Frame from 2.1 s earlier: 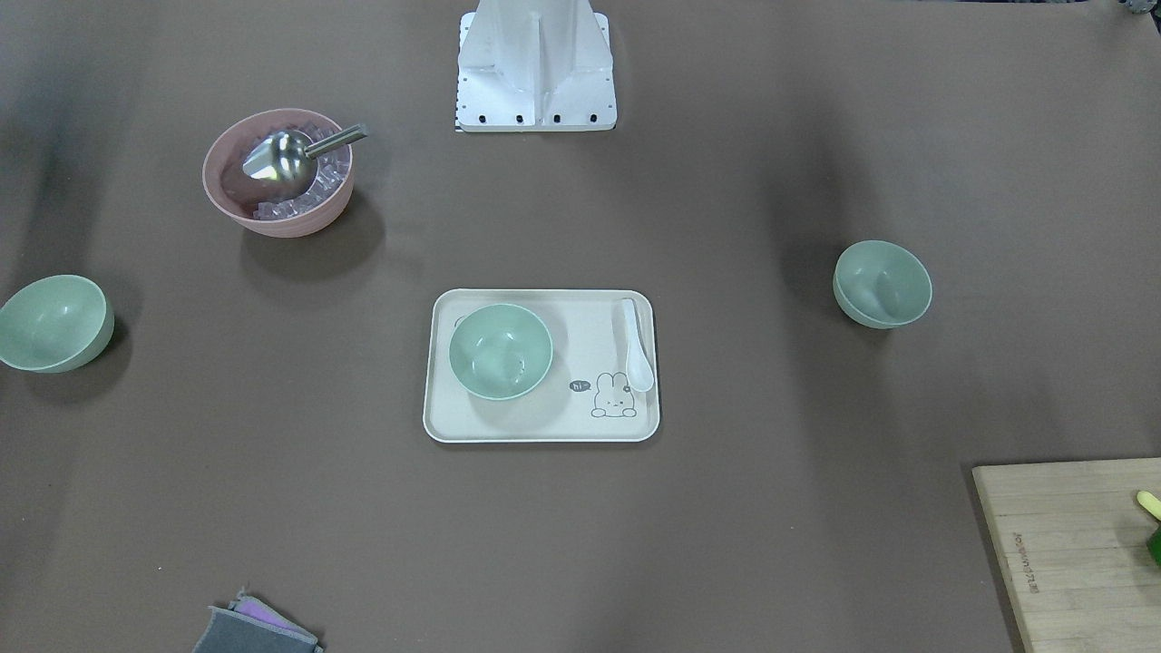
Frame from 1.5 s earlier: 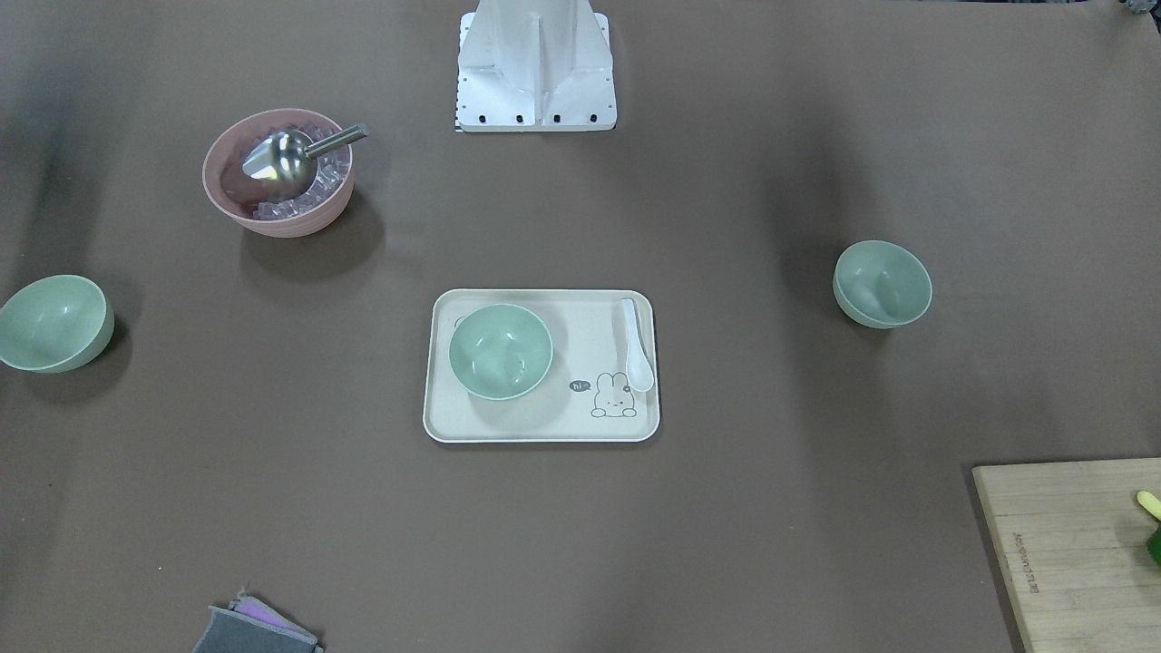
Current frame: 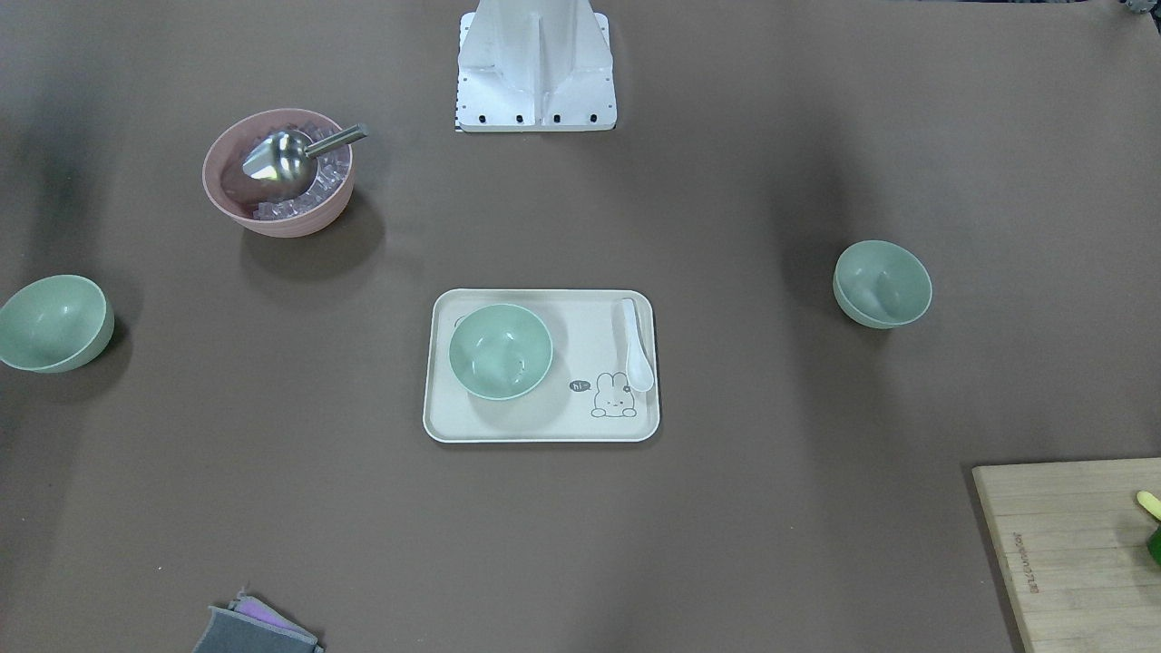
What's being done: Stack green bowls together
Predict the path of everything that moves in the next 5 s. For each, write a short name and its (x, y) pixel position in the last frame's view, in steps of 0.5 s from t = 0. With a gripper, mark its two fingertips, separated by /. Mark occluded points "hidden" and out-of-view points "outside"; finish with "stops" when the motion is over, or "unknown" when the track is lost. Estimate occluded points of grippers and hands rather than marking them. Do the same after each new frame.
green bowl: (882, 285) (882, 285) (882, 285) (882, 285) (882, 285) (882, 285) (882, 285) (882, 285) (873, 288) (858, 282) (792, 282)
robot's left gripper: outside outside outside/(1096, 264) (1065, 294)/(1002, 283) (987, 293)/(930, 290) (957, 295)/(906, 291) (946, 294)/(897, 290) (939, 294)/(898, 290) (923, 295)/(907, 293) (904, 289)/(902, 288) (865, 286)/(863, 286)

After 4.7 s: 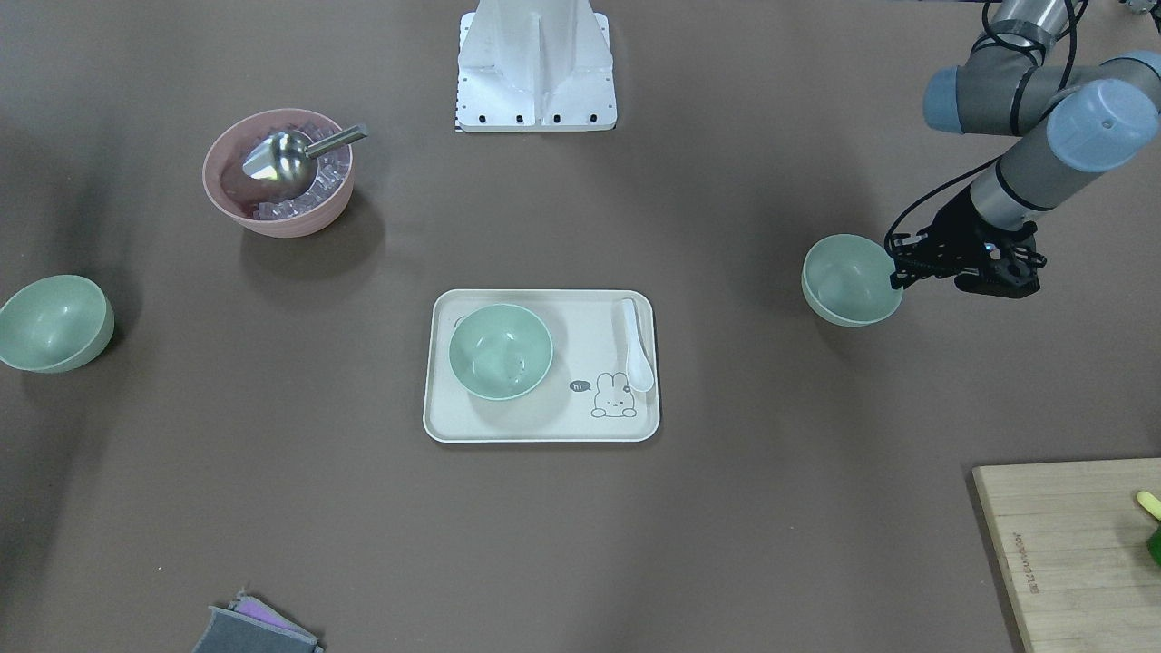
green bowl: (853, 279) (765, 283) (677, 288) (586, 307) (508, 325) (500, 342) stops
robot's left gripper: (896, 285)/(894, 285) (845, 285)/(843, 285) (724, 274)/(722, 275) (624, 278)/(622, 278) (557, 307)/(554, 308) (542, 332)/(540, 332) stops

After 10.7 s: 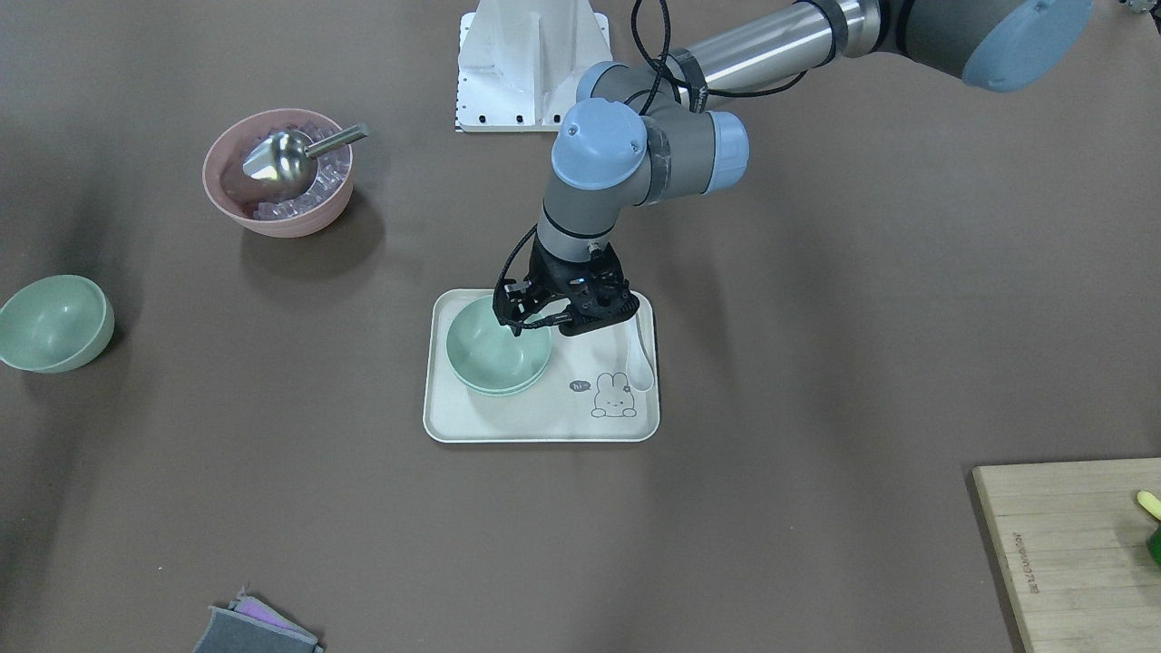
green bowl: (54, 323) (54, 323) (54, 323) (54, 323) (54, 323) (54, 323) (55, 327) (56, 332) (63, 338) (86, 347) (140, 348)
robot's left gripper: (569, 318)/(521, 330) (619, 293)/(557, 305) (737, 256)/(669, 259) (898, 264)/(824, 258) (1012, 263)/(937, 251) (1056, 258)/(981, 243) (1122, 248)/(1046, 232) (1128, 248)/(1052, 231) (1125, 247)/(1049, 230) (1113, 244)/(1041, 226) (1159, 239)/(1087, 220)
robot's right gripper: outside outside outside (11, 346)/outside (14, 333)/outside (19, 334)/outside (31, 336)/outside (25, 336)/(6, 336) (25, 335)/(22, 335) (46, 343)/(42, 344) (70, 367)/(67, 367)

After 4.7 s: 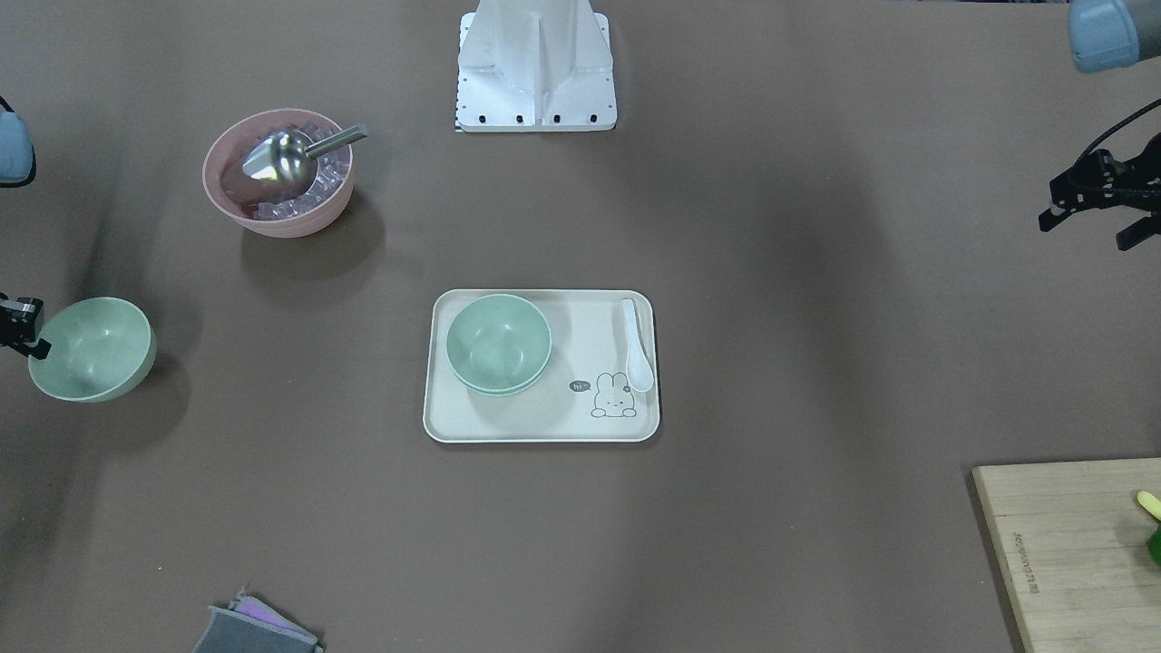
green bowl: (93, 350) (162, 346) (232, 343) (311, 334) (397, 320) (478, 307) (488, 317) (498, 326) (502, 331) stops
robot's left gripper: (1117, 244)/(1045, 226) outside/(1116, 215) outside stops
robot's right gripper: (54, 353)/(50, 353) (79, 365)/(76, 365) (145, 352)/(141, 352) (293, 328)/(289, 328) (388, 308)/(385, 307) (433, 303)/(430, 303) (455, 313)/(452, 312) (454, 324)/(451, 324) stops

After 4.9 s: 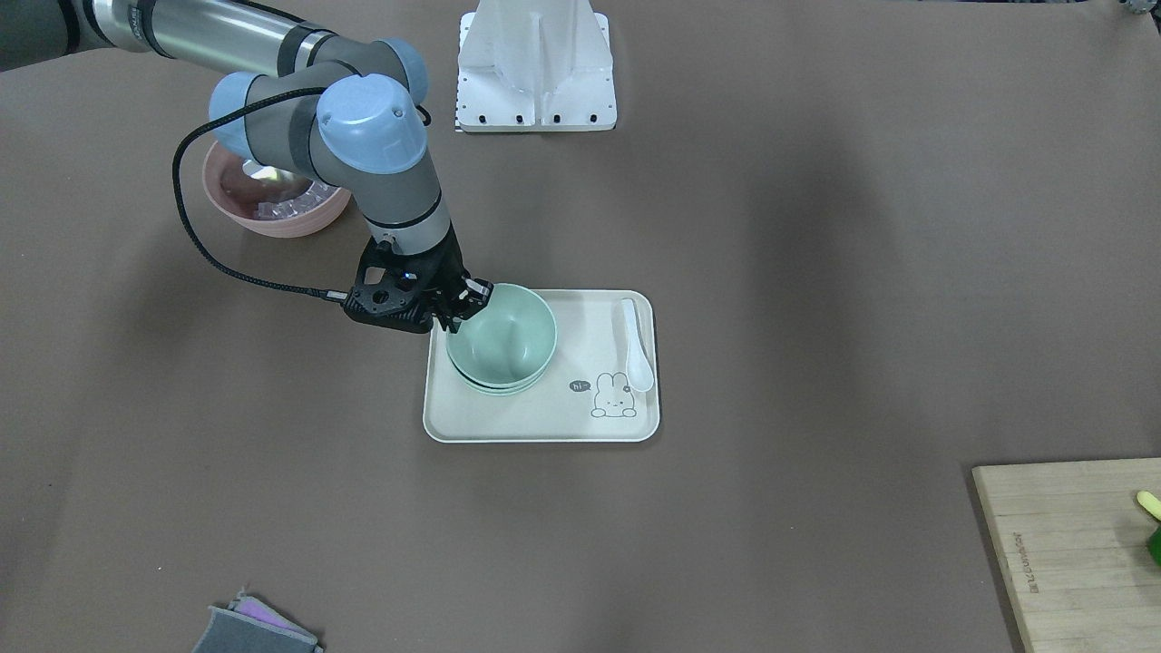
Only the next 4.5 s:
robot's right gripper: (459, 331)/(455, 330) (460, 329)/(456, 328) (459, 329)/(456, 328) (457, 331)/(454, 330) (458, 331)/(455, 330) (459, 330)/(456, 330) (458, 331)/(455, 330) (459, 330)/(455, 330) (475, 336)/(438, 329) (481, 339)/(414, 327)

